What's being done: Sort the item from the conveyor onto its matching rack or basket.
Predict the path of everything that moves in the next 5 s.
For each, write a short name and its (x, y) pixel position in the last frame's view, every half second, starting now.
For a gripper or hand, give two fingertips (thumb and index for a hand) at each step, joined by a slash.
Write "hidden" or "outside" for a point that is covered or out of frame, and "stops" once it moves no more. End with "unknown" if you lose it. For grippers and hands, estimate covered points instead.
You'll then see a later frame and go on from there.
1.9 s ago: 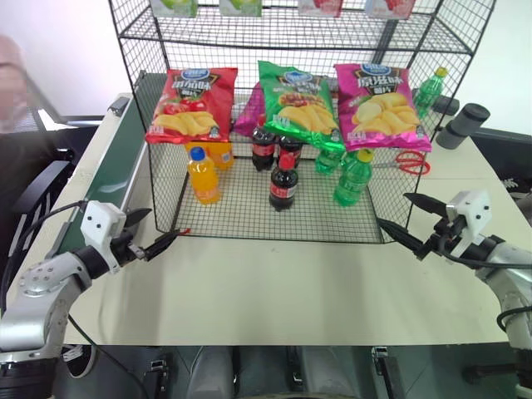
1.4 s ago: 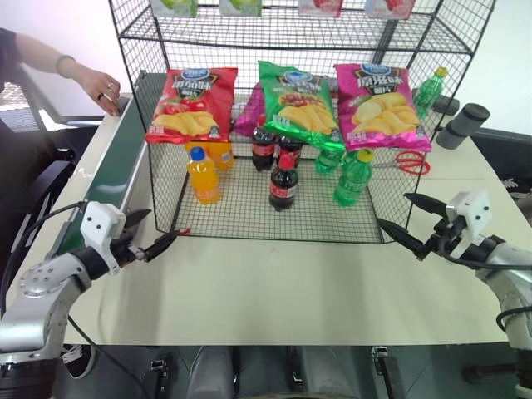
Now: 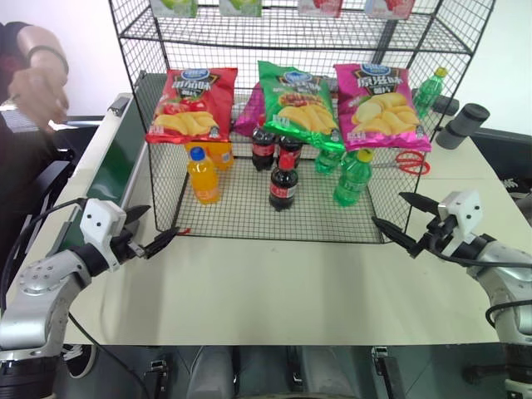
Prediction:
cola bottle with red cap: (283, 183) (276, 189) (266, 197) (151, 123) (85, 40) (129, 52) (136, 69) (130, 79) (124, 91) (116, 105) (107, 122)
left gripper: (150, 206)/(179, 228) (150, 206)/(178, 228) (149, 207)/(177, 228) (147, 208)/(175, 229) (139, 208)/(169, 228) (129, 203)/(161, 221) (118, 196)/(153, 211) (80, 201)/(120, 204) (66, 202)/(109, 201) stops
right gripper: (398, 193)/(372, 217) (397, 195)/(370, 218) (395, 197)/(369, 220) (393, 198)/(368, 222) (389, 197)/(364, 221) (382, 196)/(358, 219) (375, 196)/(351, 219) (356, 196)/(333, 220) (324, 196)/(302, 223) (306, 195)/(284, 225) (298, 200)/(277, 232)
human hand: (66, 108)/(58, 127) (145, 142)/(145, 159) (221, 145)/(223, 160) (267, 147)/(269, 160) (93, 13)/(114, 10) (107, 27)/(128, 21) (94, 23)/(117, 13) outside outside outside (74, 100)/(66, 121)

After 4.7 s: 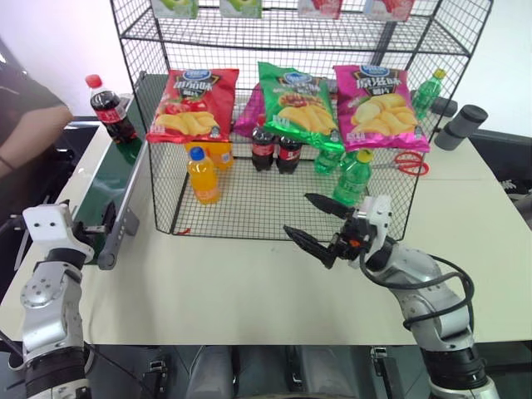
cola bottle with red cap: (112, 111) (103, 129) (91, 150) (76, 175) (69, 195) (127, 199) (220, 203) (272, 220) (274, 219) (288, 190) (288, 183)
left gripper: (68, 199)/(112, 200) (69, 198)/(112, 197) (68, 195)/(111, 194) (61, 199)/(105, 195) (63, 203)/(98, 199) (120, 207)/(153, 213) (210, 213)/(237, 234) (263, 221)/(278, 254) (264, 219)/(283, 257) (231, 209)/(249, 239) (204, 201)/(230, 227)
right gripper: (304, 195)/(283, 225) (293, 204)/(273, 237) (290, 205)/(270, 239) (288, 207)/(268, 240) (286, 206)/(266, 240) (286, 206)/(267, 238) (283, 207)/(266, 239) (275, 207)/(259, 239) (277, 213)/(260, 237) (293, 185)/(273, 202) (297, 179)/(276, 192)

